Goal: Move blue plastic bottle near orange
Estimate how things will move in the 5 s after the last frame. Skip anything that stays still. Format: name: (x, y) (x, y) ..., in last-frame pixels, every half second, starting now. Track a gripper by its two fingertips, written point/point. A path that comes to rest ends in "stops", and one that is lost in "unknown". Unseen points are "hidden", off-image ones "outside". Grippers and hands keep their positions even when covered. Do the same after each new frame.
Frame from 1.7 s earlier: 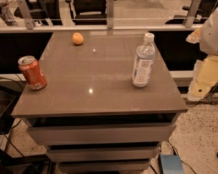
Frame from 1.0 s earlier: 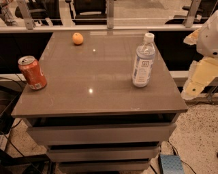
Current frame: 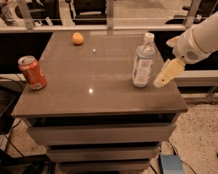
clear plastic water bottle: (143, 62) (143, 62) (143, 62) (143, 62) (143, 59) (143, 56) (145, 56) (143, 53) (130, 43) (116, 35) (100, 29)
robot gripper: (156, 85)/(167, 43) (149, 81)/(162, 47) (143, 76)/(154, 52) (137, 71)/(144, 55) (134, 66)/(139, 54) (134, 63)/(139, 51) (137, 63)/(141, 50) (134, 59)/(139, 47) (122, 49)/(126, 39) (108, 40)/(112, 31) (92, 34)/(97, 26)

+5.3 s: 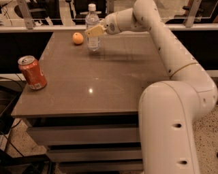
clear plastic water bottle: (93, 29) (87, 29) (85, 29) (87, 29) stops
robot gripper: (85, 34)/(89, 26) (79, 34)/(83, 26) (77, 34)/(82, 26) (79, 33)/(84, 26) (80, 33)/(85, 26) (80, 34)/(85, 26) (81, 35)/(85, 25) (82, 39)/(88, 24) (84, 41)/(95, 23) (96, 38)/(107, 22) (108, 36)/(120, 20)

